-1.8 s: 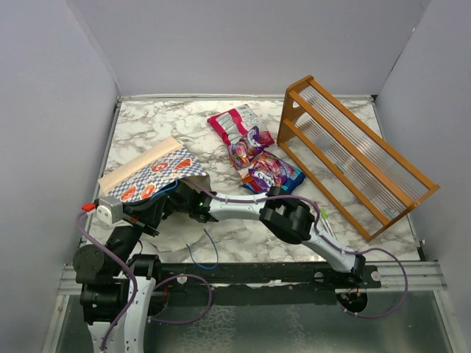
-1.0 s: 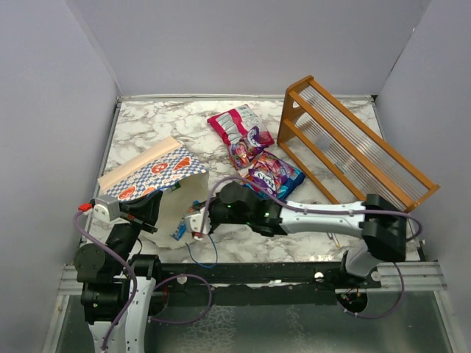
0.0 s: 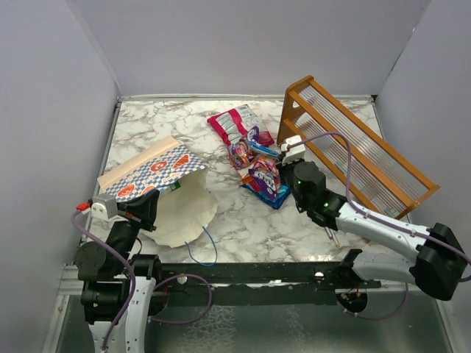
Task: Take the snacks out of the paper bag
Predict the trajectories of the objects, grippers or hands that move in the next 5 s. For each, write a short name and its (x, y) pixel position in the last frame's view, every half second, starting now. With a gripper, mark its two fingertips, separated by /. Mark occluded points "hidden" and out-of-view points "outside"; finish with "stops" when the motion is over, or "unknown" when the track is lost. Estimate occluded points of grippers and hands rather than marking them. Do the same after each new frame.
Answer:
checkered paper bag: (159, 191) (159, 191) (159, 191) (159, 191) (159, 191) (159, 191) (158, 193) (148, 204) (146, 205) (153, 208) (153, 207)
blue M&M's packet: (266, 150) (259, 156) (260, 159) stops
green snack bag: (160, 182) (160, 182) (160, 182) (160, 182) (160, 182) (160, 182) (160, 182) hidden hidden hidden (144, 225)
robot's left gripper: (157, 189)/(157, 189) (157, 189)/(157, 189) (156, 189)/(157, 189) (156, 189)/(157, 189) (156, 189)/(157, 189) (156, 189)/(156, 189) (153, 189)/(154, 189) (152, 189)/(152, 189) (160, 177)/(160, 177) (174, 179)/(175, 179) (176, 181)/(176, 181)
robot's right gripper: (277, 157)/(278, 156) (271, 157)/(272, 156) (272, 167)/(285, 160) (247, 181)/(258, 166) (198, 235)/(196, 216) (175, 215)/(178, 200) (162, 212)/(169, 197) (151, 210)/(158, 191) (177, 211)/(183, 192) (177, 218)/(178, 197) (156, 229)/(157, 208)

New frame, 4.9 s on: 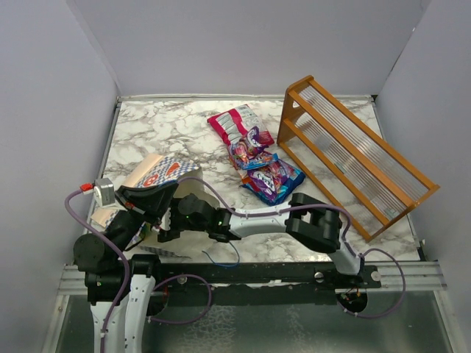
checkered paper bag: (153, 207) (154, 207) (164, 196) (163, 189) (164, 189) (165, 189) (166, 188) stops
green snack bag: (144, 225) hidden hidden hidden hidden hidden hidden hidden hidden (173, 204) (180, 199)
robot's left gripper: (176, 181)/(176, 181) (176, 181)/(177, 182) (177, 183)/(178, 183) (172, 186)/(172, 186) (168, 187)/(168, 187) (173, 187)/(173, 188) (173, 188)/(174, 188) (169, 185)/(170, 185) (163, 178)/(164, 178) (159, 173)/(159, 172) (145, 165)/(145, 165)
robot's right gripper: (157, 228)/(158, 206) (148, 230)/(150, 207) (147, 204)/(149, 198) (160, 192)/(160, 191) (165, 196)/(168, 186) (157, 203)/(164, 180) (158, 187)/(161, 178) (164, 189)/(166, 183) (168, 206)/(168, 205) (175, 211)/(176, 210) (178, 203)/(179, 202)

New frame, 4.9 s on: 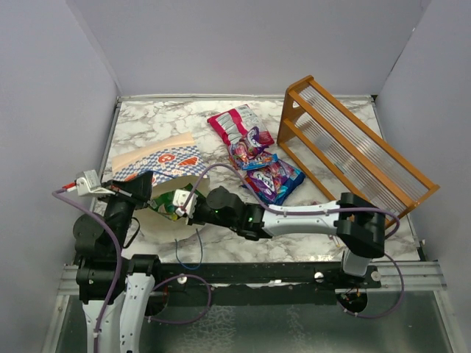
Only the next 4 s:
checkered paper bag: (165, 185) (170, 179) (177, 178) (162, 185) (153, 187) stops
blue M&M's packet: (260, 160) (260, 160) (257, 162) (257, 162) (259, 161) (245, 171) (222, 174) (213, 175) (213, 175)
green snack bag: (174, 202) (214, 176) (252, 156) (281, 153) (271, 180) (265, 201) (261, 213) (260, 217) (260, 217)
robot's left gripper: (149, 170)/(150, 170) (140, 149)/(141, 148) (141, 102)/(141, 101) (135, 138)/(135, 137) (100, 165)/(121, 143) (88, 156)/(119, 139) (80, 156)/(117, 146) (75, 130)/(118, 126) (55, 120)/(100, 115)
robot's right gripper: (177, 208)/(178, 207) (202, 192)/(202, 191) (249, 166)/(250, 165) (289, 153)/(291, 152) (277, 169)/(278, 169) (254, 204)/(255, 203) (239, 210)/(254, 193) (269, 111)/(308, 99) (338, 95)/(376, 88)

